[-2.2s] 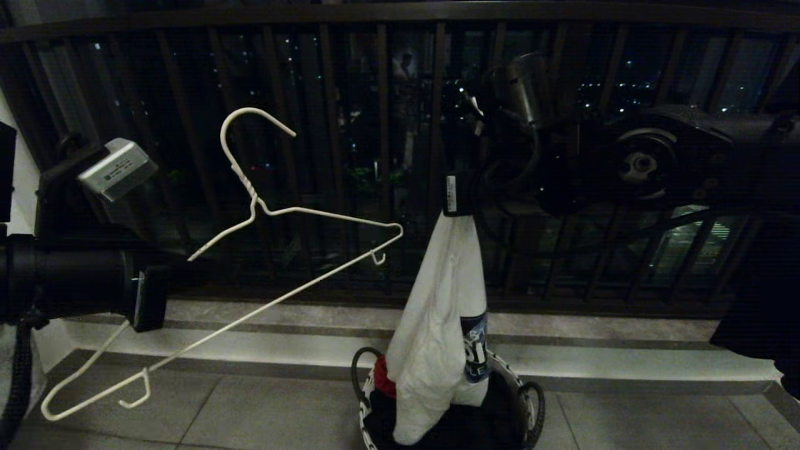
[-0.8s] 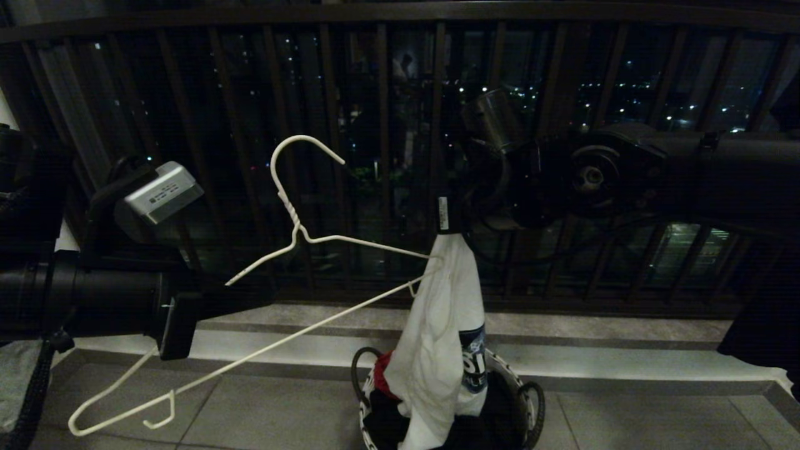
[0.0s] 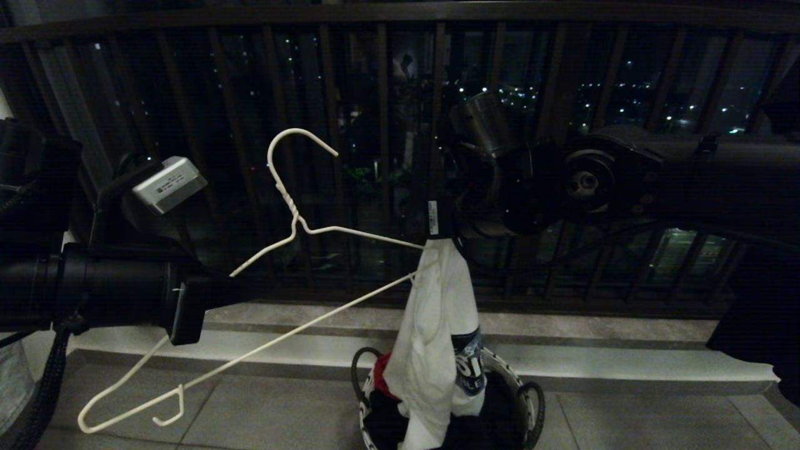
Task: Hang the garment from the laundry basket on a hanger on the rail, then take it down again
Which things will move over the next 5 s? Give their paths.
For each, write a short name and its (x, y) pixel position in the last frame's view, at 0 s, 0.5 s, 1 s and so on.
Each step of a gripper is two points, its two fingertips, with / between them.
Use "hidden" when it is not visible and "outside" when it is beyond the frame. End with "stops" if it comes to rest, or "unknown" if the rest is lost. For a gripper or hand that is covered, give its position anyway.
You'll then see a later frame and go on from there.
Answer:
white wire hanger: (266, 284) (279, 283) (291, 274) (304, 269) (324, 264) (330, 254) (327, 251) (313, 263) (291, 271) (280, 266) (289, 252)
white T-shirt with blue print: (435, 347) (434, 349) (434, 348) (434, 342) (427, 336) (414, 325) (405, 319) (402, 322) (409, 324) (414, 320) (413, 313)
robot's left gripper: (272, 281)/(275, 283) (286, 281)/(289, 282) (294, 268)/(298, 270) (292, 261)/(296, 263) (323, 263)/(327, 265) (329, 245)/(333, 247) (326, 242)/(330, 243) (304, 261)/(308, 263) (277, 261)/(281, 264) (254, 264)/(258, 267) (272, 241)/(276, 243)
robot's right gripper: (445, 222)/(446, 222) (439, 224)/(441, 224) (428, 228)/(429, 228) (413, 231)/(415, 231) (387, 226)/(388, 226) (368, 220)/(369, 220) (364, 201)/(366, 202) (387, 191)/(388, 191) (407, 194)/(409, 194) (413, 193)/(415, 193) (389, 203)/(390, 203)

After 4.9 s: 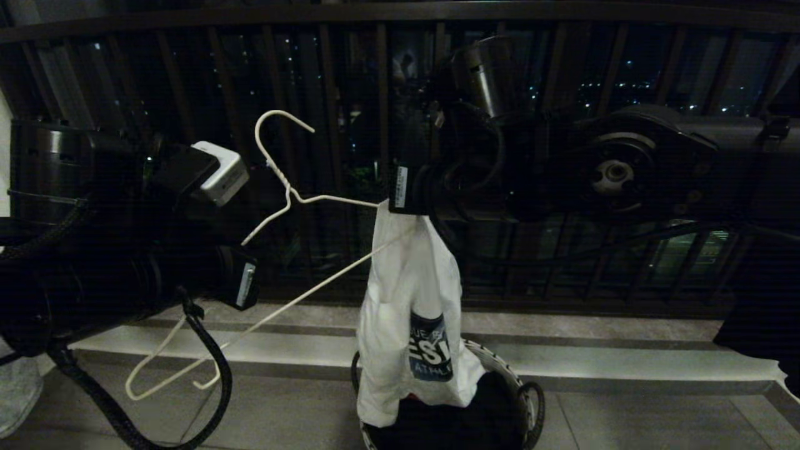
white wire hanger: (282, 254) (305, 247) (321, 245) (327, 244) (335, 230) (341, 228) (342, 226) (343, 221) (340, 210) (338, 208) (335, 226)
white T-shirt with blue print: (414, 314) (411, 310) (404, 306) (396, 302) (395, 296) (393, 295) (392, 292) (389, 282) (387, 273) (387, 270) (389, 286)
robot's left gripper: (263, 243)/(268, 245) (300, 246)/(305, 247) (310, 239)/(314, 240) (311, 239)/(316, 240) (323, 226)/(328, 227) (331, 222)/(336, 223) (334, 213)/(338, 214) (334, 215)/(338, 215) (324, 198)/(329, 199) (325, 202)/(329, 202) (324, 221)/(327, 222)
robot's right gripper: (402, 198)/(403, 198) (371, 207)/(373, 207) (361, 210)/(363, 210) (351, 208)/(352, 208) (346, 208)/(348, 208) (330, 206)/(331, 206) (331, 206)/(332, 205) (311, 208)/(357, 199) (319, 208)/(393, 195) (369, 196)/(424, 188) (439, 173)/(441, 173)

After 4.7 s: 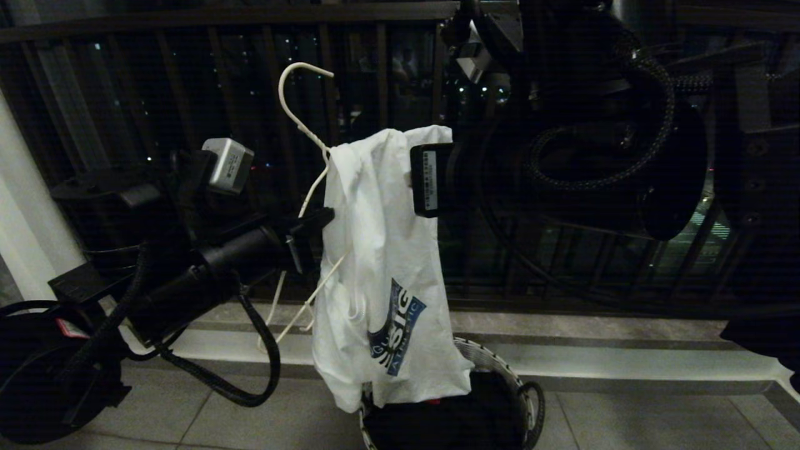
white wire hanger: (338, 211) (333, 238) (336, 248) (341, 257) (345, 266) (342, 266) (338, 264) (346, 267) (350, 266) (364, 246) (381, 225)
white T-shirt with blue print: (388, 271) (391, 299) (398, 306) (404, 312) (411, 318) (408, 318) (405, 321) (418, 324) (423, 322) (435, 313) (446, 307)
robot's left gripper: (326, 207)/(330, 208) (325, 238)/(328, 239) (330, 269)/(333, 271) (326, 274)/(328, 276) (327, 273)/(328, 276) (324, 271)/(326, 274) (318, 273)/(320, 276) (317, 269)/(319, 272) (318, 266)/(320, 270) (307, 246)/(324, 275) (263, 198)/(295, 219)
robot's right gripper: (410, 182)/(431, 179) (457, 170)/(458, 170) (439, 182)/(470, 155) (426, 218)/(468, 165) (413, 219)/(452, 156) (394, 249)/(428, 182) (386, 252)/(411, 199) (392, 236)/(397, 225) (395, 230)/(400, 219) (410, 224)/(413, 216) (423, 218)/(425, 213)

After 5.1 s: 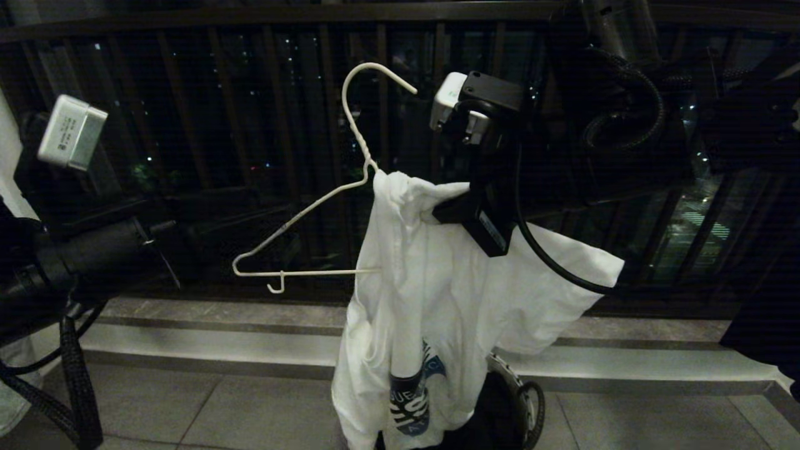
white wire hanger: (385, 222) (407, 208) (418, 201) (427, 194) (427, 190) (417, 191) (419, 189) (423, 186) (424, 183) stops
white T-shirt with blue print: (448, 306) (458, 302) (463, 296) (468, 291) (470, 288) (462, 288) (463, 287) (465, 284) stops
robot's left gripper: (253, 186)/(288, 203) (243, 166)/(270, 161) (279, 209)/(280, 208) (321, 251)/(323, 250) (357, 291)/(372, 286) (355, 284)/(400, 273) (334, 278)/(392, 267) (300, 274)/(365, 270) (307, 273)/(373, 268) (323, 283)/(389, 276) (334, 281)/(396, 273)
robot's right gripper: (425, 217)/(427, 212) (442, 203)/(445, 199) (455, 192)/(457, 188) (457, 189)/(460, 185) (460, 184)/(462, 180) (450, 187)/(452, 183) (446, 188)/(449, 184) (453, 184)/(455, 180) stops

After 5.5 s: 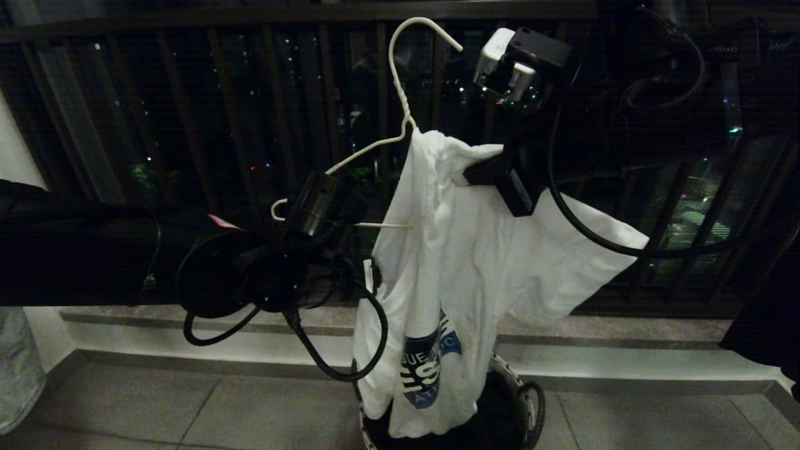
white wire hanger: (422, 179) (434, 173) (449, 165) (460, 165) (465, 177) (464, 179) (464, 181) (461, 177) (458, 171) (456, 166) (454, 165)
white T-shirt with blue print: (466, 280) (465, 274) (466, 266) (471, 260) (472, 265) (471, 266) (469, 267) (470, 265) (473, 261) (471, 257) (461, 255)
robot's left gripper: (328, 280)/(379, 275) (343, 267)/(346, 267) (327, 260)/(329, 259) (313, 253)/(315, 253) (297, 243)/(299, 243) (288, 244)/(290, 243) (290, 256)/(292, 256) (297, 269)/(299, 269) (306, 279)/(308, 279) (310, 278)/(312, 278) (282, 255)/(284, 255)
robot's right gripper: (455, 178)/(458, 174) (465, 172)/(467, 168) (481, 165)/(484, 161) (494, 158)/(496, 154) (501, 163)/(503, 160) (501, 173)/(504, 169) (499, 164)/(502, 160) (496, 157)/(499, 154) (488, 150)/(491, 147) (488, 142)/(491, 139) (490, 143)/(493, 140)

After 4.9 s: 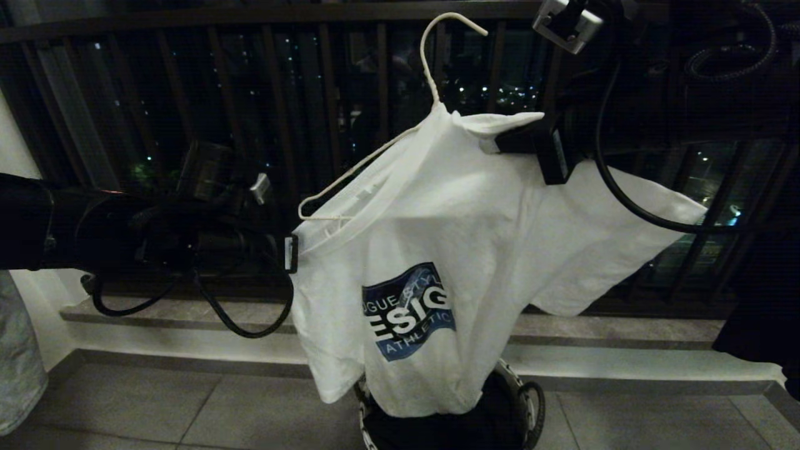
white wire hanger: (455, 164) (448, 174) (441, 185) (431, 173) (434, 175) (448, 176) (459, 181) (466, 189) (462, 201) (457, 211) (448, 221)
white T-shirt with blue print: (462, 254) (451, 265) (440, 276) (431, 268) (431, 269) (443, 270) (453, 274) (458, 281) (459, 295) (459, 308) (452, 321)
robot's left gripper: (285, 257)/(287, 257) (263, 242)/(266, 242) (260, 220)/(263, 220) (286, 189)/(288, 189) (315, 130)/(317, 129) (361, 136)/(363, 136) (390, 130)/(393, 130) (416, 125)/(419, 124) (420, 149)/(422, 149) (428, 174)/(431, 174) (417, 186)/(420, 186)
robot's right gripper: (490, 143)/(493, 140) (490, 151)/(493, 148) (482, 182)/(485, 179) (459, 172)/(462, 169) (447, 178)/(450, 176) (454, 187)/(457, 186) (477, 191)/(480, 190) (476, 213)/(478, 212) (470, 224)/(472, 223) (473, 231)/(475, 230) (468, 235)/(470, 233)

